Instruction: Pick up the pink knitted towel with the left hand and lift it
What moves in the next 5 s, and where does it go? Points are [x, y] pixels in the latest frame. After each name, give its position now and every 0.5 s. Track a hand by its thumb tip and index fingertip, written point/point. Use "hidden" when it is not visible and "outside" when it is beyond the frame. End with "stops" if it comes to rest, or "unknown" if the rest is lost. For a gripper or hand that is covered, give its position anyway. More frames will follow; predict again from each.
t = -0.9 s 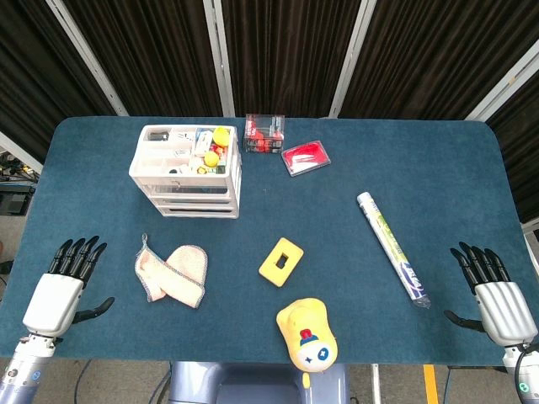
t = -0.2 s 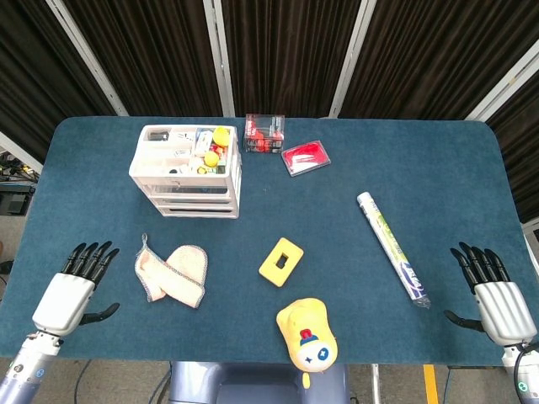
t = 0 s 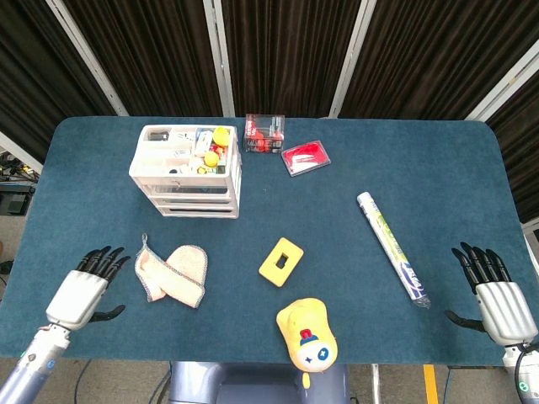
pink knitted towel: [173, 274] [173, 274] [173, 274] [174, 274] [181, 270] [198, 251] [206, 243] [202, 238] [198, 237] [200, 238] [195, 240]
left robot hand: [125, 306]/[131, 257] [149, 297]/[156, 261] [154, 296]/[161, 261] [156, 287]/[163, 263] [169, 272]/[176, 257] [194, 255]/[204, 246] [206, 247]/[216, 240] [203, 242]/[213, 235] [200, 241]/[210, 234] stops

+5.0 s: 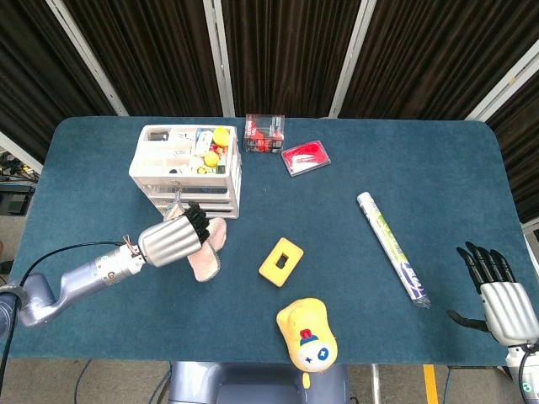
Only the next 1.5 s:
pink knitted towel: [195, 240] [185, 233] stops
left robot hand: [200, 242]/[208, 233] [207, 254]/[234, 232] [148, 285]/[163, 242] [112, 304]/[120, 247]

